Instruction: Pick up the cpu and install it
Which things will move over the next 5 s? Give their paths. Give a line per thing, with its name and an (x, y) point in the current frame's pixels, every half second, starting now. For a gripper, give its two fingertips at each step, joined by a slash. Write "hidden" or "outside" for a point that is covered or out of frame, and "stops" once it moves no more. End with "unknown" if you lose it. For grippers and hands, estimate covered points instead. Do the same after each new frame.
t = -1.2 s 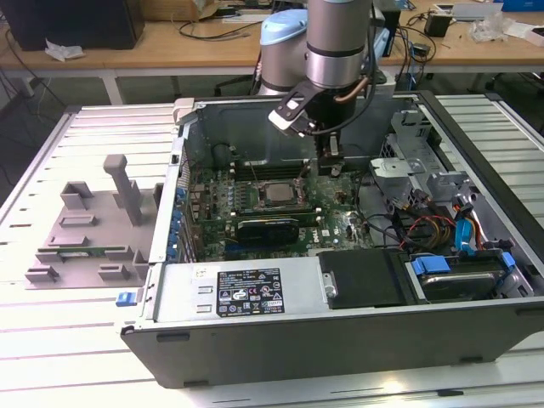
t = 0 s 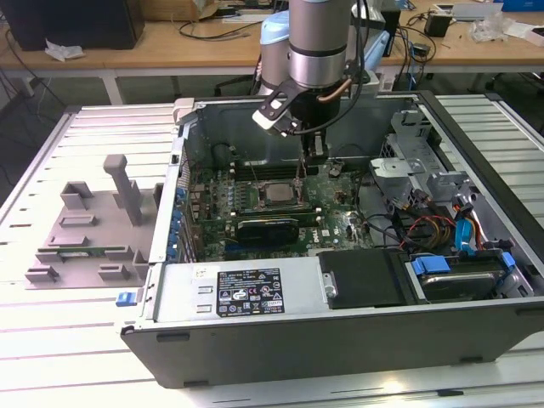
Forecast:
metal CPU socket cover: (298, 180) (292, 184) (285, 188) (279, 192) stops
gripper: (311, 175)/(311, 174) (307, 175)/(307, 175) (300, 175)/(300, 175) (298, 175)/(298, 175) (290, 177)/(290, 177) (283, 181)/(283, 181) (278, 186)/(278, 185) (275, 188)/(275, 188) stops

